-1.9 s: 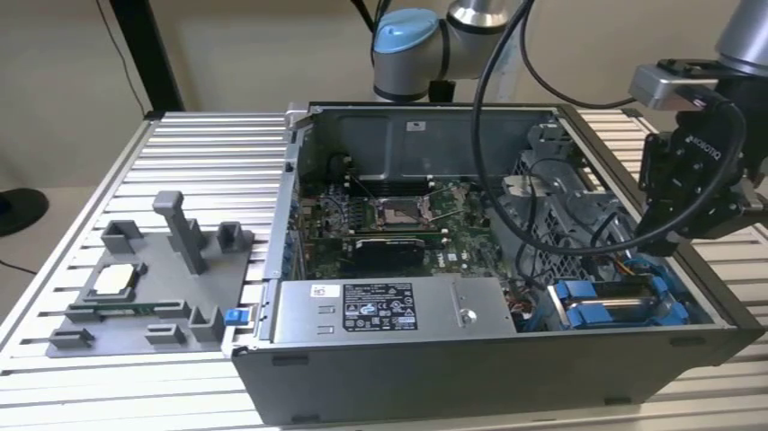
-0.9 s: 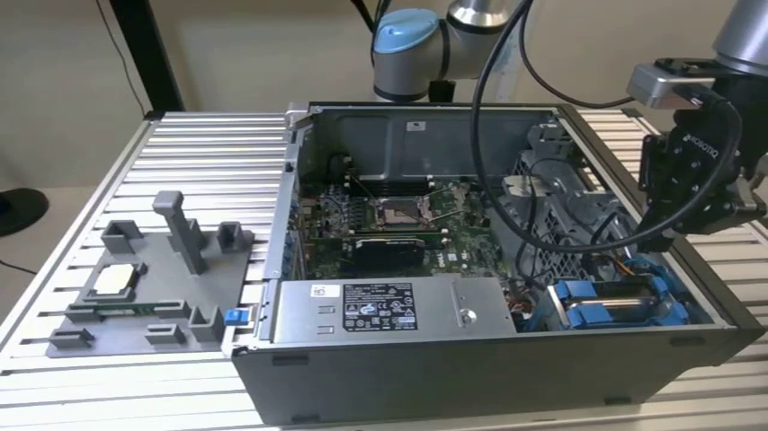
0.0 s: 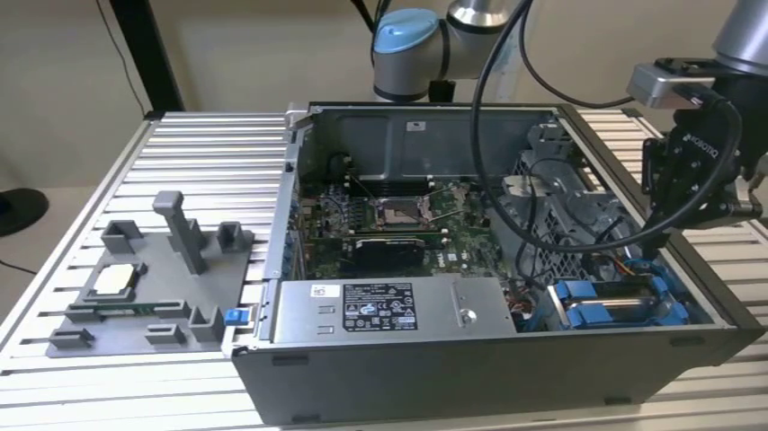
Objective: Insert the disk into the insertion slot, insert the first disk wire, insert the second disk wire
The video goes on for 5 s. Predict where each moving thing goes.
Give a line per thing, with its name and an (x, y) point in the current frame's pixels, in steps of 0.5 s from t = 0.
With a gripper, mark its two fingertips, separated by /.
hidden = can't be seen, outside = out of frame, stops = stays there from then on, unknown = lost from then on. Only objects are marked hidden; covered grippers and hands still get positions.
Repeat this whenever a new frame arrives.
gripper: (649, 240)/(649, 240) (652, 236)/(652, 236) (637, 200)/(685, 253) (653, 235)/(653, 235) (638, 201)/(686, 254) (640, 201)/(689, 255) (638, 206)/(686, 259) (635, 210)/(681, 264) (648, 244)/(648, 244) stops

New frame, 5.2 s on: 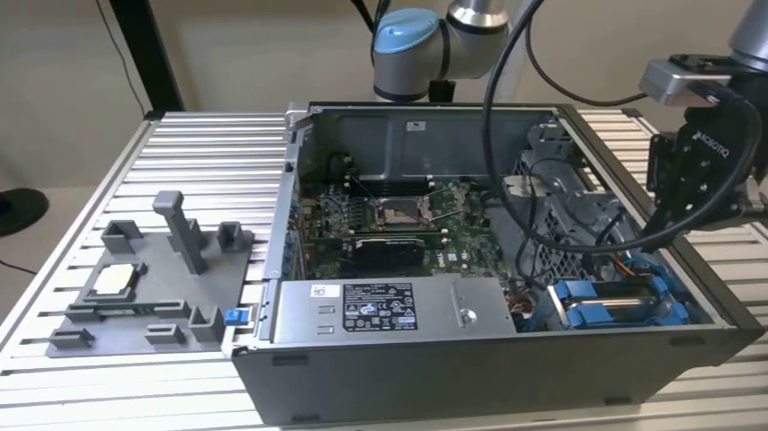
black disk cable: (612, 229) (610, 228) (606, 228) (600, 231) (595, 233) (596, 238) (596, 243) stops
gripper: (653, 239)/(653, 239) (655, 235)/(655, 235) (641, 239)/(641, 239) (628, 243)/(628, 243) (622, 248)/(622, 248) (624, 257)/(624, 257) (626, 267)/(626, 267) stops

